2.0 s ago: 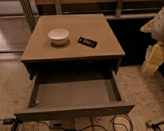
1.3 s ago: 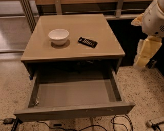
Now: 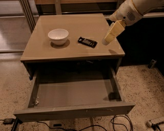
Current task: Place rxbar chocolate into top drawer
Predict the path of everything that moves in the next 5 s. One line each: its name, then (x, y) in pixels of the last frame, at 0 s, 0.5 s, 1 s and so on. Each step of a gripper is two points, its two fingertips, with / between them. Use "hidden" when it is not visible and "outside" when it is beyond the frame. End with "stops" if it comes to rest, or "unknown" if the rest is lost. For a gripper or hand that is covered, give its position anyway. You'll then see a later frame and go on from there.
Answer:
robot gripper with yellow fingers: (105, 43)/(108, 19) (107, 45)/(114, 21) (106, 45)/(113, 20) (99, 45)/(106, 20) (93, 45)/(101, 22) (89, 45)/(98, 25) (89, 46)/(99, 26) (86, 47)/(95, 29) (85, 49)/(94, 31) (85, 49)/(93, 32) (84, 50)/(92, 34)

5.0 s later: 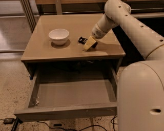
black rxbar chocolate bar: (88, 42) (88, 43) (88, 43) (88, 43) (91, 41) (95, 39) (99, 40) (101, 48) (101, 52) (99, 58) (94, 70)
robot gripper with yellow fingers: (84, 50)/(92, 34) (85, 49)/(91, 36) (85, 47)/(89, 39) (86, 45)/(89, 40) (90, 43)/(92, 38) (93, 42)/(96, 36) (97, 43)/(99, 37) (100, 52)/(101, 44) (100, 56)/(101, 48) (98, 62)/(99, 54) (93, 74)/(94, 66)

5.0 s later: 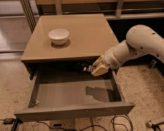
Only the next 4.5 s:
black rxbar chocolate bar: (94, 70) (91, 81) (88, 88) (88, 85) (87, 84) (86, 84) (86, 85) (84, 86) stops
robot gripper with yellow fingers: (93, 74)/(94, 66) (89, 84)/(91, 77) (86, 91)/(89, 84) (86, 88)/(89, 81) (84, 88)/(88, 80) (84, 88)/(87, 81) (84, 88)/(87, 81) (82, 89)/(85, 82) stops

